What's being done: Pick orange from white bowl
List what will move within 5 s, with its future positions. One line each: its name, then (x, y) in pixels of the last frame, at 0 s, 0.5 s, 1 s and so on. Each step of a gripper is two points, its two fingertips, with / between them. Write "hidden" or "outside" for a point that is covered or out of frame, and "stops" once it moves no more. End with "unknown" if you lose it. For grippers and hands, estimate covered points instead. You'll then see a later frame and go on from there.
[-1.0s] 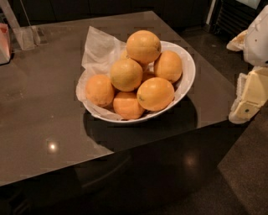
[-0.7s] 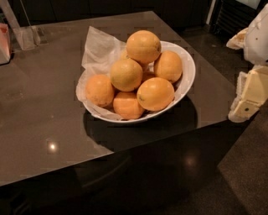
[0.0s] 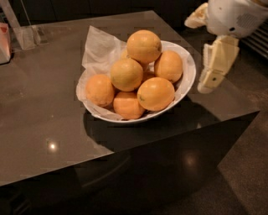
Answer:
orange: (144, 47) (144, 47) (144, 47) (144, 47) (144, 47) (143, 47) (144, 47) (144, 47) (146, 45) (163, 53) (180, 60)
robot gripper: (186, 24)/(203, 90) (168, 21)/(186, 83) (153, 22)/(172, 80) (141, 25)/(160, 78) (135, 28)/(154, 77) (135, 34)/(147, 72) (135, 36)/(144, 68) (135, 35)/(144, 66) (137, 31)/(146, 65) (152, 36)/(161, 75) (167, 41)/(175, 85)

